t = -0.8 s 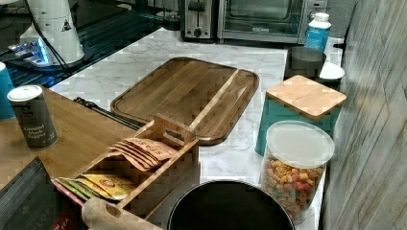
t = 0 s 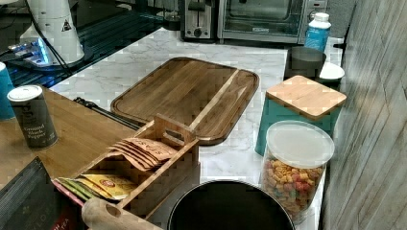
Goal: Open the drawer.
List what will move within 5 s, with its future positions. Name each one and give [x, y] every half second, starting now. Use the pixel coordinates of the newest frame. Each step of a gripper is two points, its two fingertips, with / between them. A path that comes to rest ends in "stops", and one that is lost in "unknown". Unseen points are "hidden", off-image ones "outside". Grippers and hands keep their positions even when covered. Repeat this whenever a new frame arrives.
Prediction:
wooden drawer with black handle: [103, 151] [103, 151] [103, 151] [103, 151] [103, 151] [103, 151] [103, 151] [106, 149] [111, 146] [116, 142] [134, 129]
black robot gripper: outside outside [134, 87]/[177, 79] [123, 104]/[166, 93] [120, 114]/[162, 103] [122, 119]/[162, 110] [124, 125]/[162, 117] [128, 126]/[164, 120] [133, 125]/[167, 120] [138, 124]/[171, 120] [157, 110]/[185, 108]

